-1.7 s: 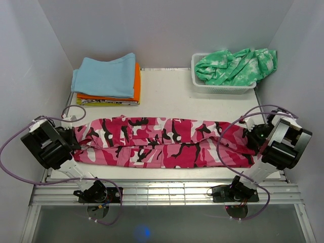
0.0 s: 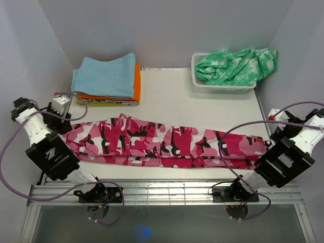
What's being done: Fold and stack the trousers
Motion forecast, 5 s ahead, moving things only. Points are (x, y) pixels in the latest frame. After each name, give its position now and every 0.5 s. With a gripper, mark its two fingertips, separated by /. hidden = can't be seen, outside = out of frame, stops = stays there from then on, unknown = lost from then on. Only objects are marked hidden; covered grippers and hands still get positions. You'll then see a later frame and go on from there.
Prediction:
pink camouflage trousers: (158, 145) (158, 145) (158, 145) (158, 145) (158, 145) (161, 144) (166, 142) (160, 144) (158, 146) (157, 148) (156, 149)
robot's left gripper: (62, 122)/(72, 128) (138, 139)/(140, 147) (137, 149)/(139, 157) (136, 152)/(137, 156) (137, 154)/(137, 154) (137, 153)/(137, 153) (135, 128)/(135, 128) (130, 150)/(130, 150) (132, 157)/(132, 157) (132, 160)/(132, 160) (133, 159)/(136, 164)
robot's right gripper: (276, 144)/(285, 129) (250, 155)/(255, 146) (248, 163)/(251, 153) (253, 158)/(255, 148) (257, 152)/(258, 151) (259, 147)/(259, 147) (262, 108)/(262, 108) (258, 150)/(258, 150) (259, 152)/(259, 152) (258, 166)/(258, 166) (272, 159)/(277, 144)

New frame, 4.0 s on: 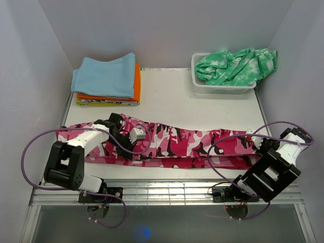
robot's left gripper: (131, 158)/(131, 158) (133, 155)/(133, 155) (132, 160)/(135, 164) (139, 136)/(144, 143) (138, 138)/(144, 144) (138, 141)/(144, 146) stops
robot's right gripper: (258, 155)/(258, 155) (260, 160)/(260, 160) (265, 167)/(269, 157) (263, 146)/(268, 137) (256, 140)/(264, 138) (252, 142)/(258, 142) (260, 139)/(260, 139) (257, 150)/(265, 150) (257, 150)/(266, 150) (249, 157)/(261, 157) (253, 156)/(254, 157)

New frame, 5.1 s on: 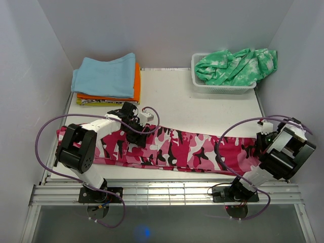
robot's right gripper: (254, 156)/(254, 156) (254, 154)/(264, 154) (250, 161)/(261, 162) (249, 161)/(264, 163) (253, 162)/(265, 163) (252, 160)/(264, 161) (251, 158)/(262, 159) (250, 158)/(264, 160) (255, 157)/(257, 158) (258, 157)/(258, 157) (260, 157)/(260, 157)

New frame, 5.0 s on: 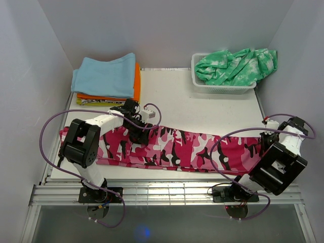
pink camouflage trousers: (159, 149) (160, 149) (160, 150) (163, 147) (166, 145) stops
robot's left gripper: (142, 140)/(148, 144) (141, 140)/(148, 145) (130, 132)/(138, 135) (109, 142)/(120, 144) (83, 133)/(94, 131) (67, 150)/(78, 146) (67, 157)/(79, 152) (66, 158)/(78, 153) (65, 152)/(73, 149) (68, 157)/(75, 154) (66, 158)/(76, 154)
robot's right gripper: (260, 156)/(260, 156) (266, 156)/(266, 156) (263, 166)/(263, 166) (267, 159)/(267, 159) (263, 153)/(277, 152) (241, 144)/(254, 132) (229, 159)/(234, 151) stops

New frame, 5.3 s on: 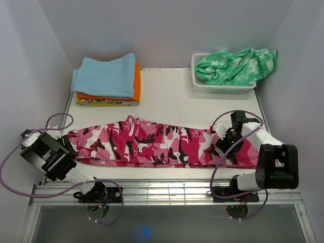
pink camouflage trousers: (166, 145) (162, 147) (158, 147) stops
robot's left gripper: (68, 158)/(77, 154) (70, 156)/(70, 156) (60, 160)/(62, 159) (59, 160)/(62, 160) (55, 160)/(55, 160) (58, 141)/(70, 145) (110, 157)/(114, 162) (116, 133)/(121, 137) (118, 145)/(122, 152) (118, 149)/(123, 157) (116, 153)/(120, 161)
robot's right gripper: (228, 158)/(233, 151) (231, 157)/(234, 152) (235, 156)/(235, 155) (235, 156)/(236, 155) (236, 155)/(236, 155) (225, 145)/(228, 140) (210, 161)/(210, 158) (212, 152)/(213, 150) (201, 152)/(201, 149) (202, 163)/(202, 159) (201, 159)/(201, 159)

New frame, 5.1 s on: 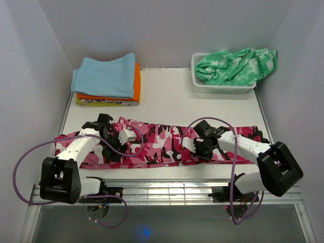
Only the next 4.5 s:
robot's left gripper: (116, 153)/(120, 161) (119, 158)/(120, 164) (121, 160)/(121, 163) (124, 156)/(124, 156) (127, 165)/(127, 165) (127, 168)/(127, 168) (125, 163)/(125, 163) (122, 165)/(122, 165) stops
robot's right gripper: (202, 159)/(202, 159) (201, 159)/(201, 159) (201, 158)/(201, 158) (201, 158)/(201, 158) (201, 158)/(201, 158) (204, 152)/(204, 152) (207, 158)/(207, 158) (205, 156)/(205, 156) (205, 152)/(205, 152) (209, 162)/(211, 156)

